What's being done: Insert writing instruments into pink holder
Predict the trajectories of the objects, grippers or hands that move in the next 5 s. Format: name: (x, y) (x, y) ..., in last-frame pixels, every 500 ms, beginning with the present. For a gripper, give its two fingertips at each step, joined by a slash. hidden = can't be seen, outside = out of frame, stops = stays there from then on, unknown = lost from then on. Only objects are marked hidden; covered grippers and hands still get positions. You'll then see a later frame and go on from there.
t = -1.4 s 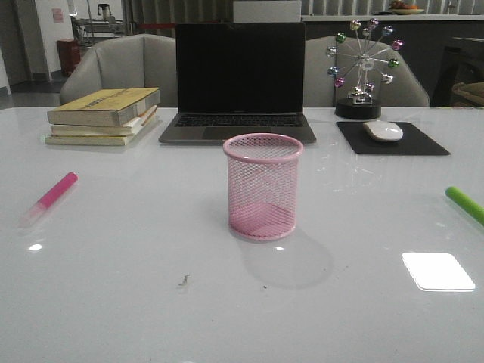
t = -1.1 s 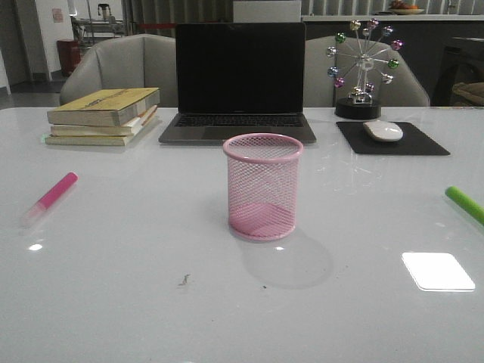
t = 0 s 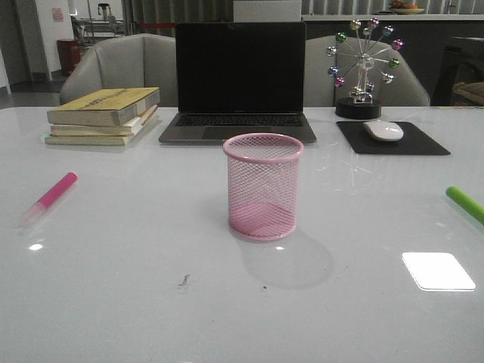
green highlighter pen: (470, 208) (470, 208) (470, 208) (470, 208) (470, 208) (470, 208) (470, 208) (473, 207) (408, 116) (323, 46) (277, 99)
robot's right gripper: outside outside outside outside outside (464, 200)/outside (452, 211)/outside (462, 211)/outside (413, 95)/(437, 94) outside (263, 55)/(285, 54)

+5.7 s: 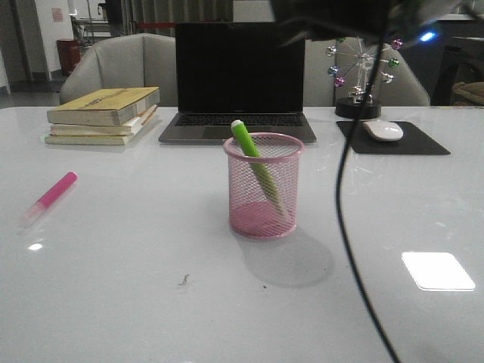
pink highlighter pen: (49, 199) (49, 199) (49, 199) (49, 199) (49, 199) (49, 199) (48, 199) (48, 176) (57, 104) (143, 44) (234, 59)
robot's left gripper: outside outside outside outside outside/(22, 160) (39, 177)/(75, 178) (57, 185)/(88, 186) (64, 186)/(78, 186) (79, 78)/(94, 78) outside (236, 9)/(253, 6)
robot's right gripper: (298, 34)/(333, 32) outside outside stops

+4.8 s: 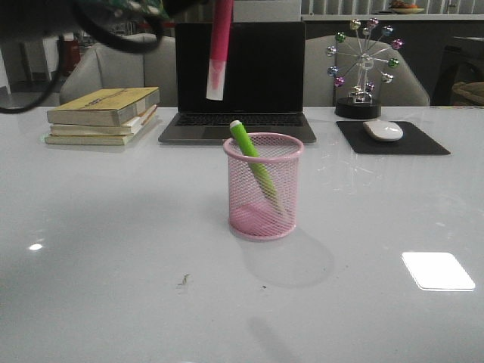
pink highlighter pen: (221, 36) (256, 95) (272, 160) (275, 172) stops
robot's left gripper: outside (256, 60)/(272, 59) (261, 90)/(289, 92) outside outside outside stops

